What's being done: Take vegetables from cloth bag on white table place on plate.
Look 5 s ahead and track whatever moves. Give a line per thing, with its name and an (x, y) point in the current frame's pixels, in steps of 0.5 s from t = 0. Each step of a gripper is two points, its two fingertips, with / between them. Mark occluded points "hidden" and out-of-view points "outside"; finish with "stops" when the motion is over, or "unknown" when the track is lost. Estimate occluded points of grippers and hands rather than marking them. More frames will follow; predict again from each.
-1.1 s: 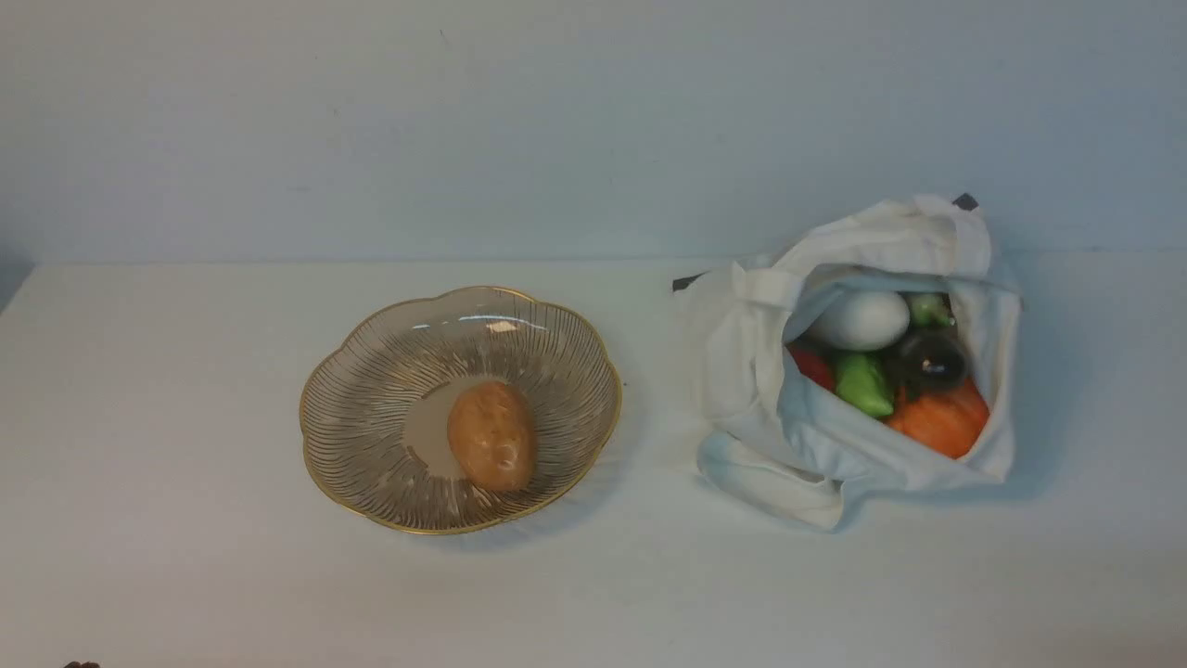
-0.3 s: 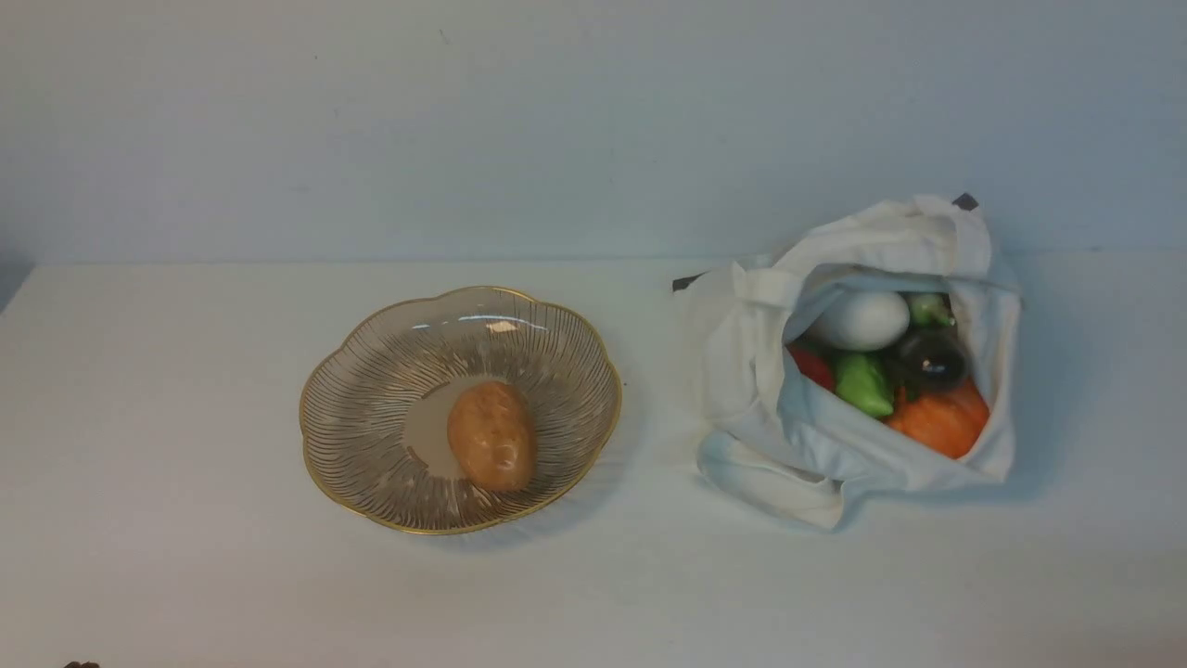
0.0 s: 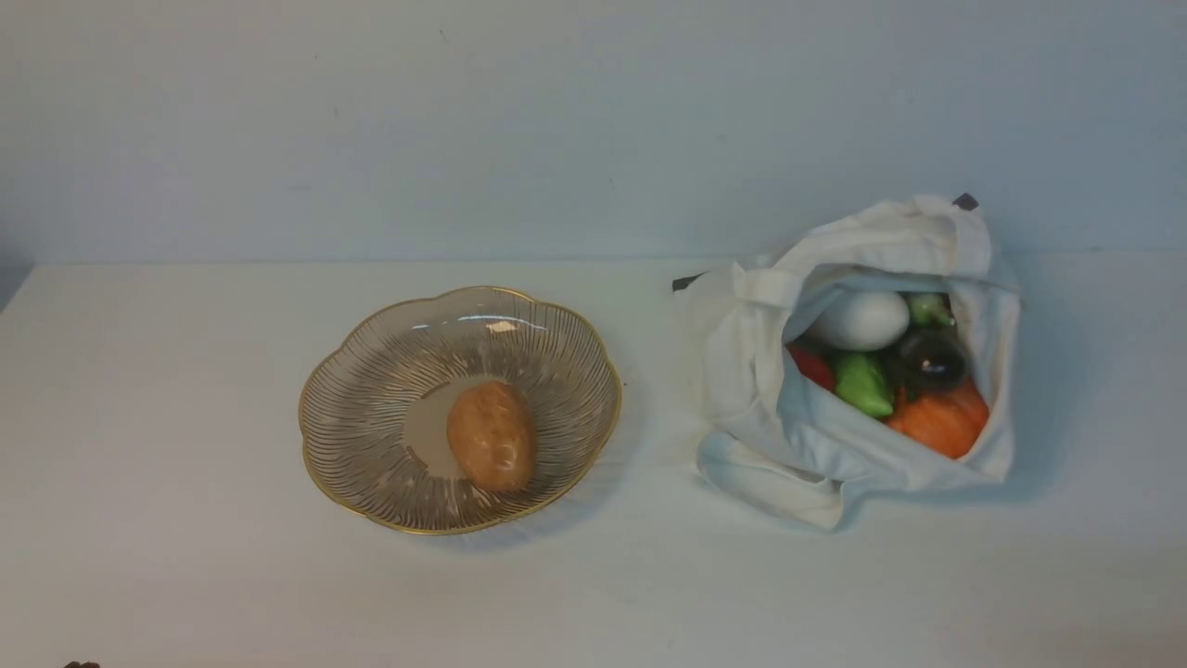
dark purple eggplant: (926, 353) (926, 353) (926, 353) (926, 353) (926, 353) (939, 348) (953, 343) (850, 351) (618, 316) (539, 324) (547, 373)
robot's right gripper: outside outside outside (1128, 311)/(1129, 311) (920, 342)/(967, 334) (898, 363)/(961, 348) (942, 335)/(1006, 325) (864, 337)/(919, 331) (578, 341)/(630, 330) (520, 324)/(567, 310) (552, 310)/(619, 285)

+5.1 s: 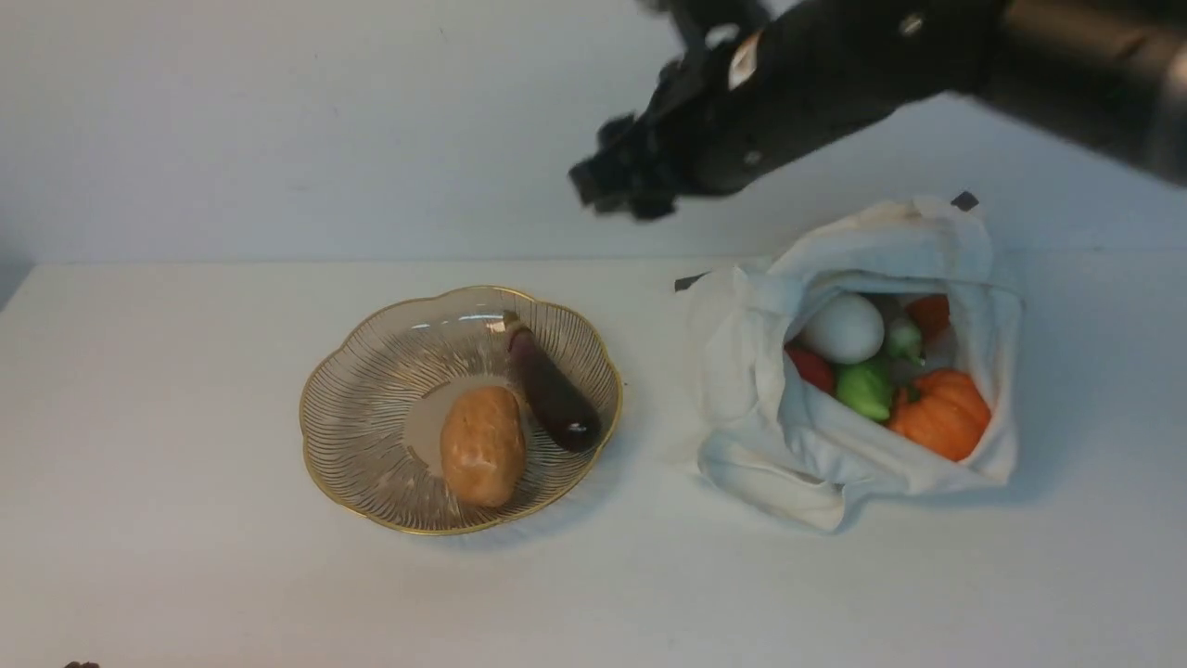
robot's right gripper: (592, 215)/(644, 196) outside outside outside outside outside outside stops

